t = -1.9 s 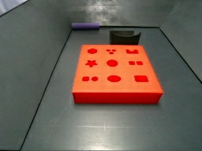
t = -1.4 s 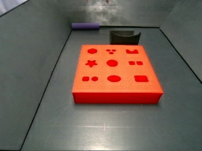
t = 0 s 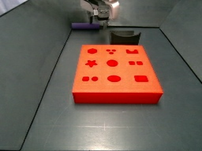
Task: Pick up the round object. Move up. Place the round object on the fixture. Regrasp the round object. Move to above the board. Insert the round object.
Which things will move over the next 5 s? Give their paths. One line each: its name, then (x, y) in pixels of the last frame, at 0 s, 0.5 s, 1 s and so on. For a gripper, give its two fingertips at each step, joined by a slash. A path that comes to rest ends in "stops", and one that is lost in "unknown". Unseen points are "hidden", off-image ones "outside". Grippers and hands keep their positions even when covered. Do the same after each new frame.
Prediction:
purple cylinder: (86, 26) (86, 26) (86, 27) (86, 27) (85, 28) (85, 29) (85, 28) (85, 26) (85, 18) (84, 9) (84, 1)
gripper: (105, 29)/(92, 24) (103, 28)/(93, 23) (101, 33)/(94, 26) (97, 34)/(94, 27) (91, 35)/(91, 28) (91, 32)/(91, 29) (91, 32)/(91, 29) (91, 30)/(91, 27) (91, 22)/(91, 19) (91, 14)/(91, 11) (90, 3)/(91, 1)

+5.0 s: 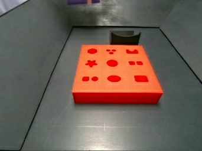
purple cylinder: (84, 1) (84, 0) (95, 3) (103, 4) (110, 4) (118, 2) (124, 1) (126, 9) (126, 21) (126, 29) (125, 32)
gripper: (90, 3)/(91, 1) outside (105, 6)/(100, 3) (116, 7)/(109, 5) (121, 3)/(112, 3) (127, 1)/(117, 2) (131, 2)/(121, 2) (130, 11)/(121, 11) (128, 28)/(120, 28) (129, 35)/(121, 35) (134, 34)/(117, 33)

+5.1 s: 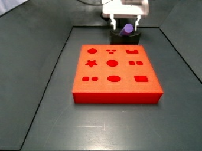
gripper: (135, 31)/(117, 31) (138, 17)/(119, 17) (144, 6)/(122, 5) outside outside outside outside outside outside (141, 12)/(119, 11) (138, 27)/(118, 28)

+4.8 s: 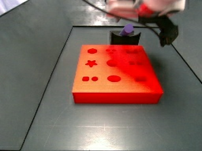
purple cylinder: (125, 32) (126, 32) (127, 23) (126, 10) (125, 0) hidden hidden (99, 0) (97, 2) (97, 6) (111, 22)
gripper: (139, 22)/(118, 22) (133, 33)/(122, 33) (133, 23)/(124, 22) (136, 5)/(126, 4) outside outside outside outside outside outside (122, 6)/(106, 4)

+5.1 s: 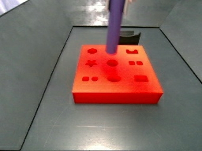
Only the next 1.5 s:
purple cylinder: (115, 25) (118, 33) (116, 37) (116, 39)
gripper: (125, 12)/(109, 11) (127, 26)/(113, 24) (127, 31)/(113, 29) (122, 35)/(108, 32)

